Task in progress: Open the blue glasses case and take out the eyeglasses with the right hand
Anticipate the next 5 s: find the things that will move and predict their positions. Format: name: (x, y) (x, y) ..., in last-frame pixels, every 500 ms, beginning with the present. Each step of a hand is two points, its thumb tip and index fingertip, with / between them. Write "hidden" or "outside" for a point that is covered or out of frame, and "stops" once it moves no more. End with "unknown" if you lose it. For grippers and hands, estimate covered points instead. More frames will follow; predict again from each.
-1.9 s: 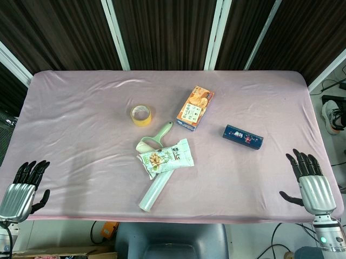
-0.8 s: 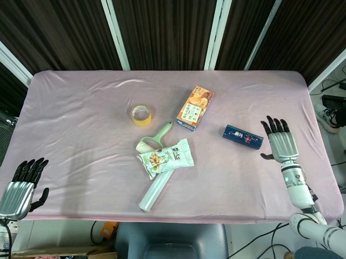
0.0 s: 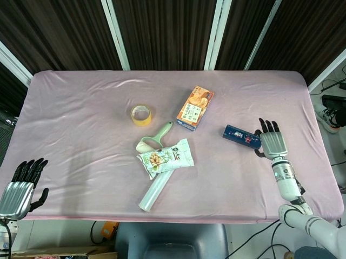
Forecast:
blue glasses case: (243, 137) (243, 137) (243, 137) (244, 134) (244, 131) (244, 131) (244, 131) (233, 134) (217, 145) (214, 170) (230, 176)
thin-framed eyeglasses: hidden hidden hidden hidden hidden hidden hidden hidden hidden (221, 165) (232, 168)
right robot hand: (255, 149)/(255, 133) (255, 148)/(255, 134) (259, 148)/(257, 134) (269, 138)/(268, 123) (262, 134)/(261, 117) (247, 140)/(244, 124) (238, 142)/(234, 128) (228, 152)/(224, 139) (222, 167)/(216, 156) (233, 180)/(230, 172) (255, 179)/(249, 170)

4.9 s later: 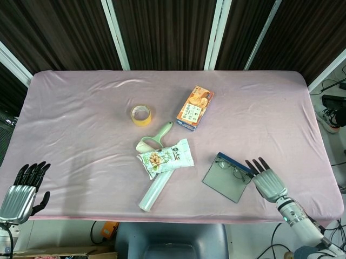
blue glasses case: (228, 177) (238, 173) (238, 173) (239, 173) (239, 173) (239, 174) (237, 170) (236, 169) (235, 167) (243, 160) (249, 154)
thin-framed eyeglasses: (231, 169) (236, 163) (236, 163) (236, 164) (237, 164) (237, 164) (235, 161) (233, 162) (231, 171) (229, 188) (228, 188)
right robot hand: (254, 182)/(248, 174) (259, 166)/(254, 154) (249, 163)/(244, 151) (241, 161)/(237, 149) (240, 161)/(236, 150) (240, 161)/(236, 150) (238, 159)/(235, 147) (235, 160)/(231, 149) (232, 161)/(228, 150) (241, 153)/(238, 142) (246, 155)/(241, 138)

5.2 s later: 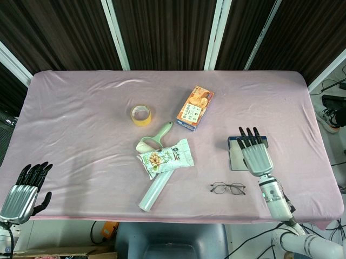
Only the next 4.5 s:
thin-framed eyeglasses: (228, 188) (228, 188) (228, 188) (228, 188) (230, 189) (223, 189) (194, 195) (178, 198) stops
left robot hand: (50, 193)/(52, 165) (51, 193)/(53, 166) (48, 193)/(50, 165) (49, 194)/(51, 166) (48, 194)/(50, 166) (48, 194)/(49, 166) (44, 194)/(46, 166) (42, 194)/(43, 165) (44, 195)/(45, 166) (45, 195)/(47, 167)
right robot hand: (244, 160)/(238, 139) (239, 183)/(234, 170) (233, 188)/(229, 178) (230, 189)/(225, 179) (229, 189)/(226, 181) (223, 189)/(220, 181) (193, 196)/(190, 188) (179, 198)/(173, 186) (200, 196)/(189, 175) (229, 195)/(216, 167)

